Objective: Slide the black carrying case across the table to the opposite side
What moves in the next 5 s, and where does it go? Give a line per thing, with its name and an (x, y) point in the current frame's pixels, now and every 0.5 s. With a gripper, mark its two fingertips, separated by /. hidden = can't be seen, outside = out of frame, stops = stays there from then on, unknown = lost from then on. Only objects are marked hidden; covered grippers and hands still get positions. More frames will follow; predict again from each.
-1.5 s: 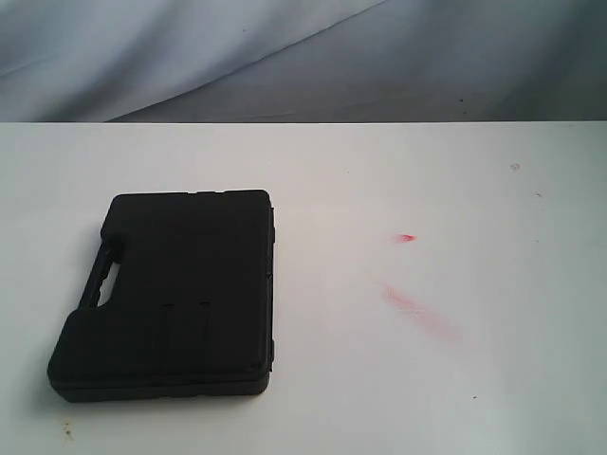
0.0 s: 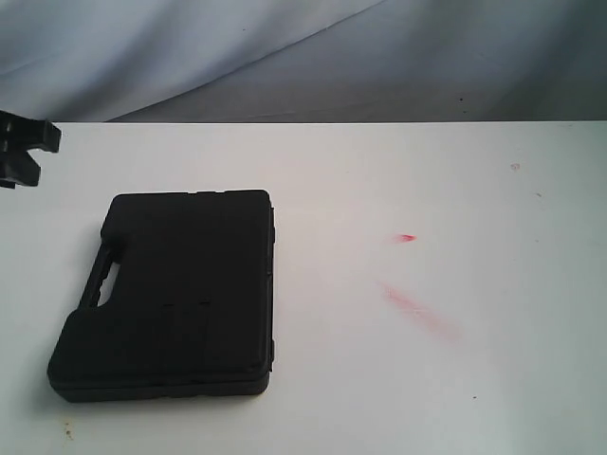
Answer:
black carrying case: (174, 293) (174, 293) (174, 293) (174, 293) (172, 293) (175, 292) (215, 287) (291, 274) (318, 267) (325, 265) (329, 265)
robot's left gripper: (23, 180)/(45, 180) (46, 243)/(93, 241) (59, 269)/(104, 267) (71, 285)/(115, 283) (91, 278)/(117, 275) (110, 288)/(121, 286) (152, 284)/(163, 282) (229, 269)/(240, 267) (248, 269)/(259, 266) (259, 267)/(269, 264) (255, 267)/(279, 260)

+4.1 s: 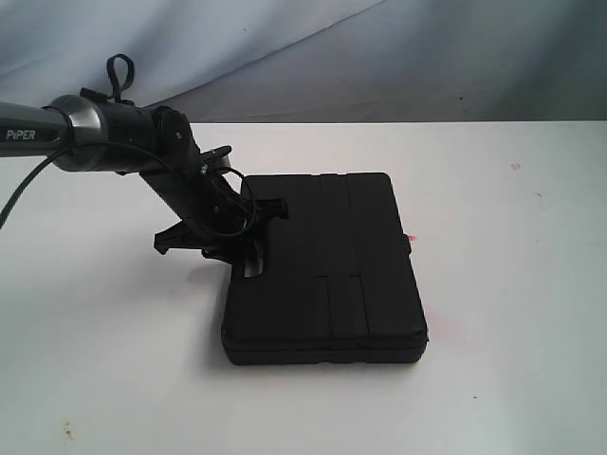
black carrying case: (322, 265) (326, 265) (330, 265) stops
robot's left gripper: (254, 267)/(265, 265) (259, 267)/(269, 264) (254, 267)/(284, 258) (254, 267)/(287, 256) (253, 257)/(287, 247) (254, 214)/(289, 201) (248, 175)/(249, 174) (182, 168)/(183, 168) (99, 185)/(100, 185) outside outside

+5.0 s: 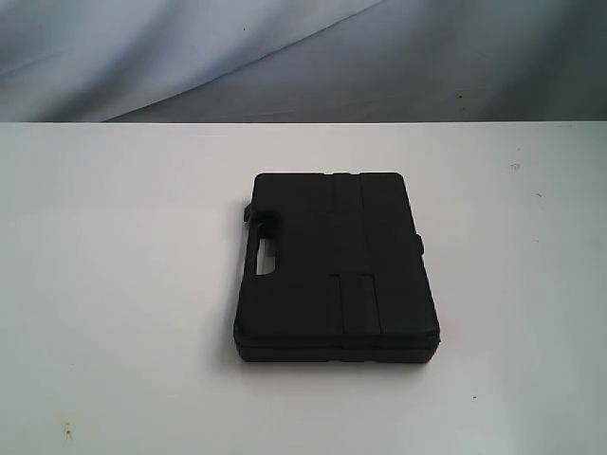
robot's right gripper: outside outside outside outside outside outside outside outside (556, 74)/(556, 74) (299, 147)/(299, 147) (237, 192)/(237, 192)

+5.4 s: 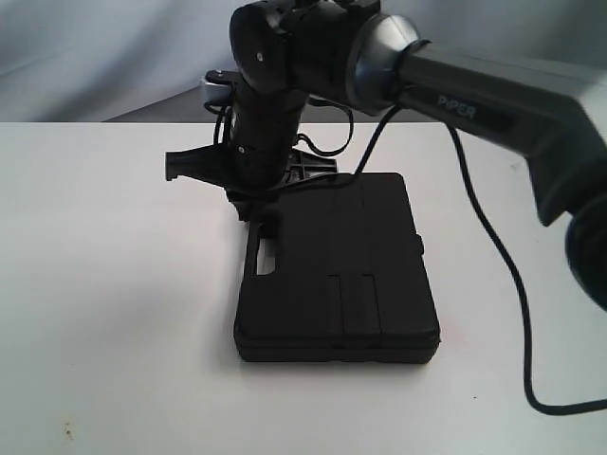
black carrying case: (334, 264) (334, 264) (334, 264) (334, 264) (335, 265) (341, 265) (345, 265) (365, 260) (385, 256) (409, 253) (449, 255)
robot's right gripper: (242, 215)/(242, 215) (252, 239)/(252, 239) (231, 235)/(247, 236) (223, 247)/(262, 250) (228, 262)/(264, 266) (248, 271)/(260, 272) (250, 270)/(262, 270) (270, 261)/(281, 262) (280, 256)/(292, 257) (317, 252)/(329, 253) (355, 255)/(367, 257)

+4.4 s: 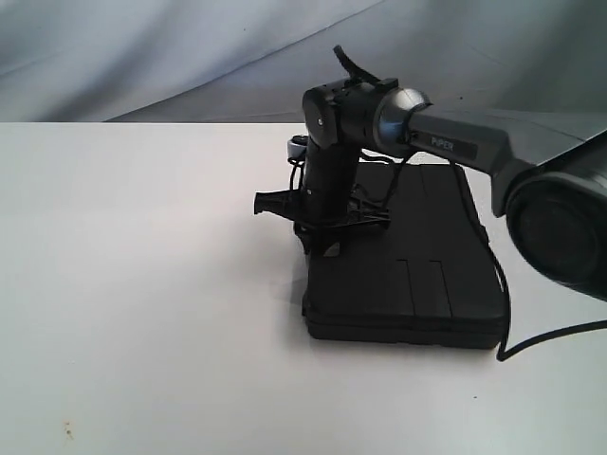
black carrying case: (401, 252) (441, 255) (465, 256) stops
robot's right gripper: (308, 252)/(319, 253) (350, 256)/(362, 258) (364, 254)/(376, 255) (360, 254)/(372, 256) (347, 254)/(380, 258) (345, 249)/(385, 254) (362, 194)/(408, 200) (429, 124)/(429, 124) (410, 140)/(410, 140) (534, 163)/(534, 163) outside

